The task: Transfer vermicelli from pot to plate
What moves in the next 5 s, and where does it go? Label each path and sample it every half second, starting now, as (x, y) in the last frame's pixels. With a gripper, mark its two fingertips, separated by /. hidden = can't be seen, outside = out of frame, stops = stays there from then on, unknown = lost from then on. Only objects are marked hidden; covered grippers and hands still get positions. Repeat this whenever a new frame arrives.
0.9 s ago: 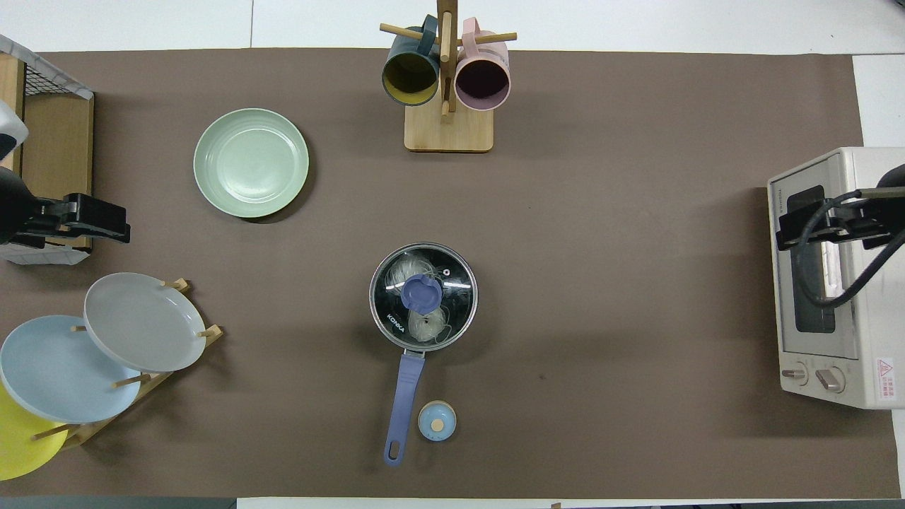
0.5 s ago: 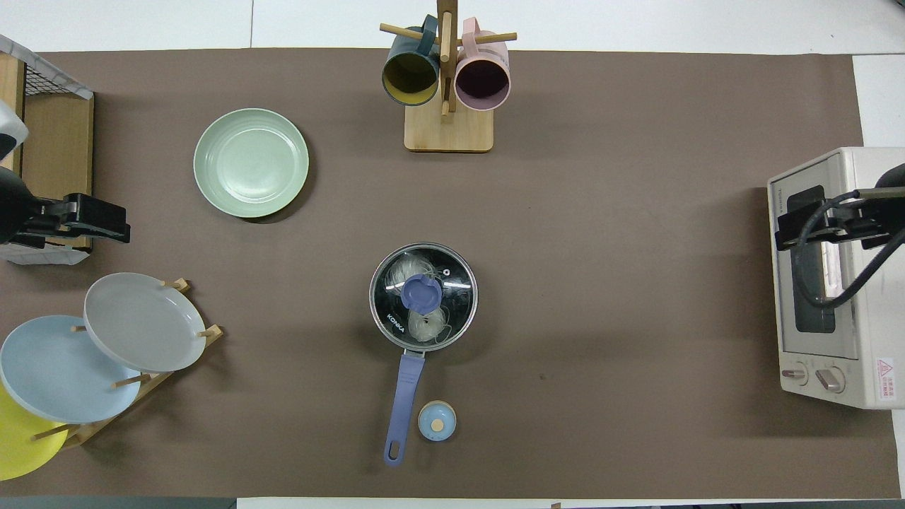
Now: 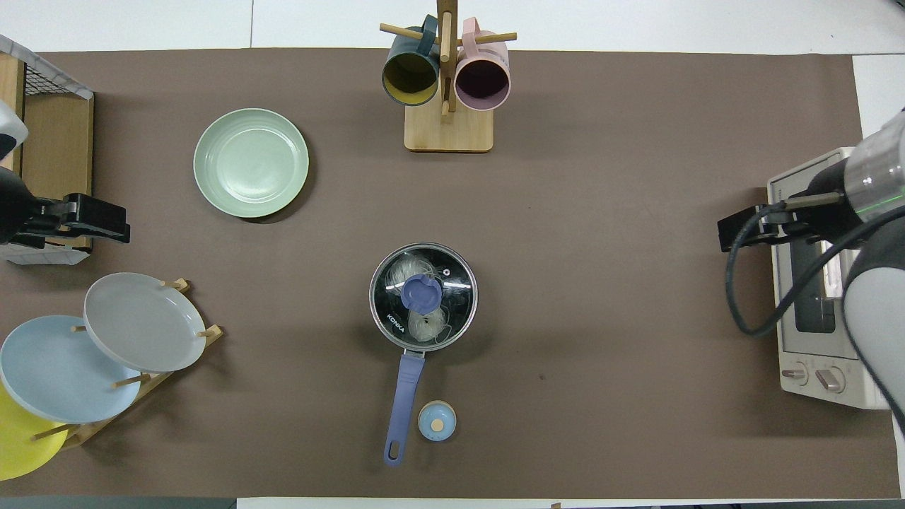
glass lid with blue knob: (423, 296) (423, 296) (423, 296) hidden hidden hidden hidden (511, 236) (619, 220) (666, 232) (663, 251)
robot's left gripper: (119, 231)/(38, 237) (119, 231)/(38, 237) (119, 231)/(38, 237) (119, 231)/(38, 237) (118, 231)/(38, 237) (118, 231)/(37, 237) (118, 230)/(37, 236) (124, 217)/(43, 222) (258, 223)/(184, 221) (414, 264)/(354, 261) (430, 272)/(372, 268)
robot's right gripper: (808, 234)/(731, 241) (663, 250)/(588, 250) (487, 270)/(419, 266) (443, 289)/(383, 289) (446, 286)/(389, 286) (441, 286)/(393, 287) (442, 277)/(402, 277) (495, 237)/(453, 241) (646, 191)/(608, 202) (685, 216)/(653, 228) (677, 235)/(645, 247)

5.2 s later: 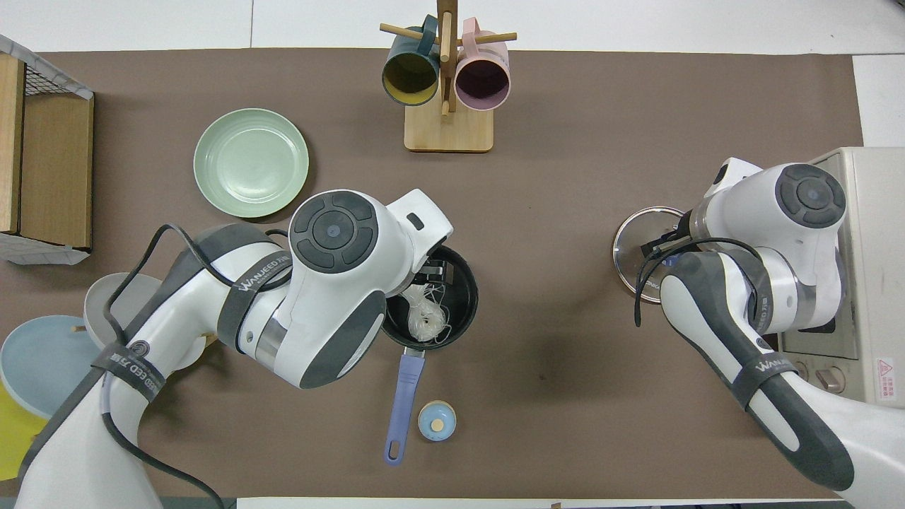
white vermicelli bundle: (420, 297) (420, 297) (420, 297) hidden (409, 283) (363, 247) (232, 170) (237, 166) (246, 167) stops
robot's left gripper: (432, 275)/(375, 271) (450, 288)/(395, 288) (452, 303)/(401, 306) (439, 305)/(419, 306) (427, 296)/(416, 296) (357, 244)/(343, 245) (226, 176)/(214, 176) (235, 171)/(225, 171) (245, 170)/(228, 168) (234, 154)/(179, 151) (186, 179)/(118, 178)
robot's right gripper: (676, 238)/(643, 251) (715, 225)/(664, 242) (818, 223)/(747, 239) (848, 241)/(773, 256) (868, 239)/(793, 250) (873, 234)/(796, 244) (873, 229)/(796, 239) stops

